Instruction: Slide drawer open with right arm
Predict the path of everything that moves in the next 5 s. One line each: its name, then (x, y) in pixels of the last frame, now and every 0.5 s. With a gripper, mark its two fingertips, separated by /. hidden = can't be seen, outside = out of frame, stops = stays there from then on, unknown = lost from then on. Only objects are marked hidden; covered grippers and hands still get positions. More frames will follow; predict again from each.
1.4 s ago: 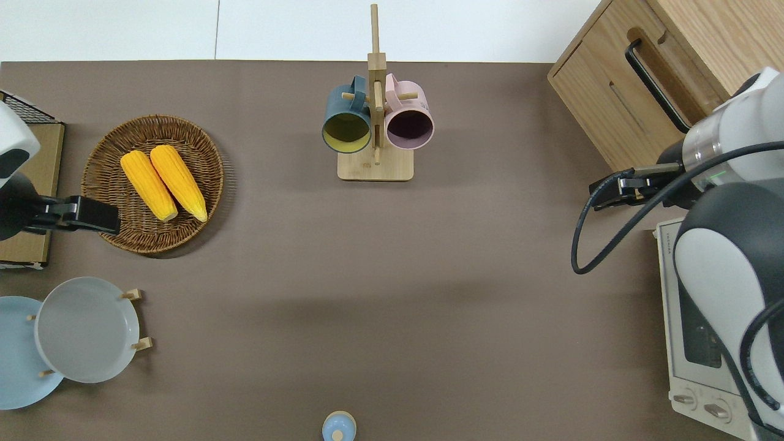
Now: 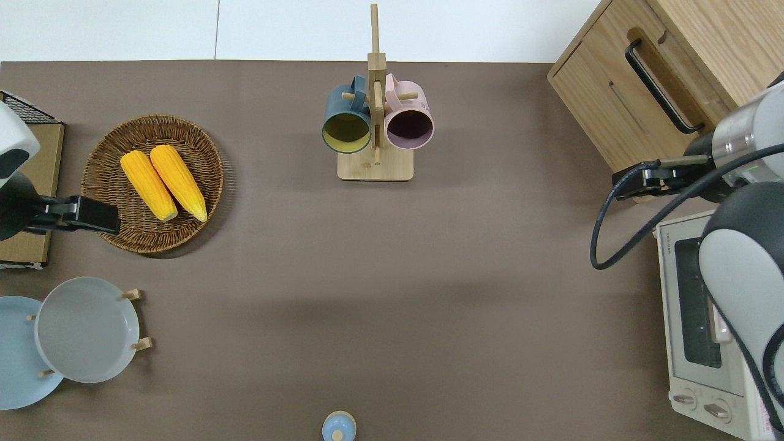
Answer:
wooden drawer with black handle: (742, 43) (742, 43) (742, 43) (742, 43) (742, 43) (742, 43) (742, 43) (739, 45) (729, 50) (693, 69) (645, 95)
robot's right gripper: (696, 187)/(628, 191) (714, 157)/(635, 175) (685, 115)/(611, 144) (647, 83)/(595, 115) (657, 75)/(617, 106) (680, 66)/(644, 97) (686, 63)/(660, 86) (673, 74)/(666, 80) (666, 76)/(659, 82) (617, 105)/(611, 110) (557, 138)/(553, 142)

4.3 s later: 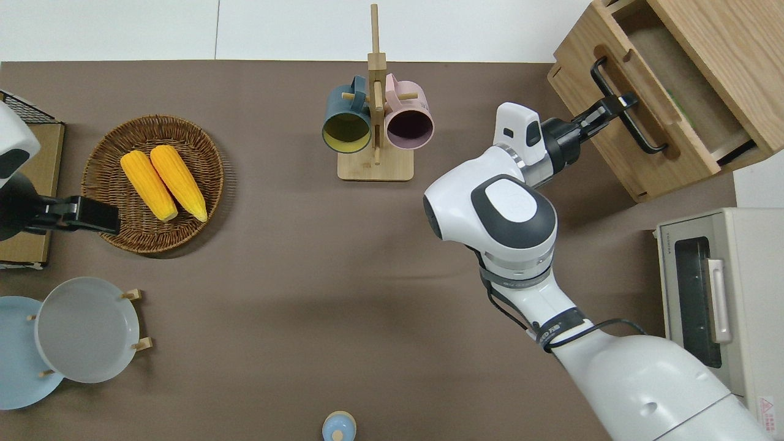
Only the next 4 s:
wooden drawer with black handle: (710, 60) (659, 88) (626, 107) (612, 116) stops
small green packet: hidden (614, 146) (589, 160) (574, 170) (574, 173) (577, 174) (577, 174) (577, 174) hidden
robot's right gripper: (636, 94)/(630, 99) (579, 126)/(574, 131) (525, 156)/(522, 160) (525, 158)/(521, 162) (522, 152)/(503, 170) (519, 158)/(495, 178) (518, 184)/(475, 203) (580, 206)/(509, 223) (668, 196)/(591, 206)

